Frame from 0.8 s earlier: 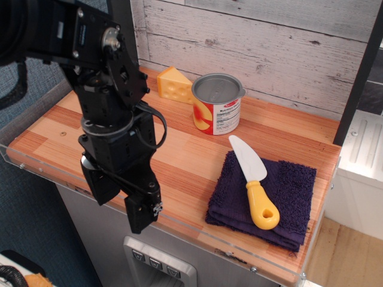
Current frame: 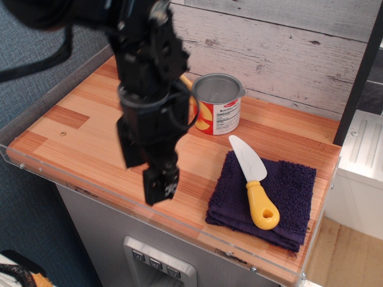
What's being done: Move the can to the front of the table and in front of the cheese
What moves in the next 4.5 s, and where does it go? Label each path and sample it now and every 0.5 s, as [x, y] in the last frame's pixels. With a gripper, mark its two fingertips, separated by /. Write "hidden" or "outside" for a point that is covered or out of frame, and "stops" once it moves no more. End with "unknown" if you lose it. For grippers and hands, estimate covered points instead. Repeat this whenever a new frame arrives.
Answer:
peach can: [217, 105] [217, 105] [217, 105] [215, 105] [207, 105] [187, 110] [157, 122] [118, 135] [89, 145] [77, 147]
black robot gripper: [154, 203]/[132, 166] [226, 148]/[214, 120] [279, 118]/[271, 96] [275, 114]/[267, 93] [253, 115]/[240, 94] [233, 126]/[219, 105] [199, 145]/[190, 120] [161, 160]/[153, 134] [133, 163]/[124, 137] [121, 161]/[111, 135]

